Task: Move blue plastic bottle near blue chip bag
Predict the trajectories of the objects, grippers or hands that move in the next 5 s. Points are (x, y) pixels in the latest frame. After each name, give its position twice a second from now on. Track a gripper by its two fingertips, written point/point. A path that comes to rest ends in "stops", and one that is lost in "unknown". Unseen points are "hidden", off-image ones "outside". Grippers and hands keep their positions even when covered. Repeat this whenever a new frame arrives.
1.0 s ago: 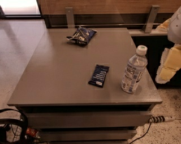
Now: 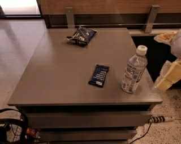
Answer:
clear plastic water bottle: (134, 71) (134, 71) (134, 72) (134, 71) (134, 71) (134, 70) (132, 67) (131, 67) (130, 67) (129, 56) (127, 35)
robot gripper: (153, 89)/(154, 38) (148, 94)/(148, 44) (141, 90)/(141, 44) (142, 89)/(140, 46) (142, 88)/(140, 48) (137, 86)/(137, 53) (127, 76)/(131, 60) (127, 76)/(130, 60) (126, 75)/(129, 59) (124, 63)/(127, 49) (122, 42)/(125, 30)

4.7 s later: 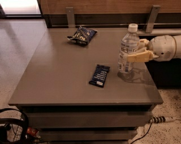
clear plastic water bottle: (128, 50) (126, 28) (123, 17) (119, 15) (113, 19) (108, 22) (103, 25) (99, 27) (98, 27) stops
robot gripper: (124, 57)/(127, 44) (121, 35)/(125, 23) (117, 23)/(121, 13) (112, 20)/(117, 11) (107, 23)/(112, 15) (102, 26)/(107, 18) (97, 28)/(102, 21) (93, 30)/(98, 23) (92, 31)/(97, 24) (92, 32)/(96, 24) (90, 34)/(95, 24)

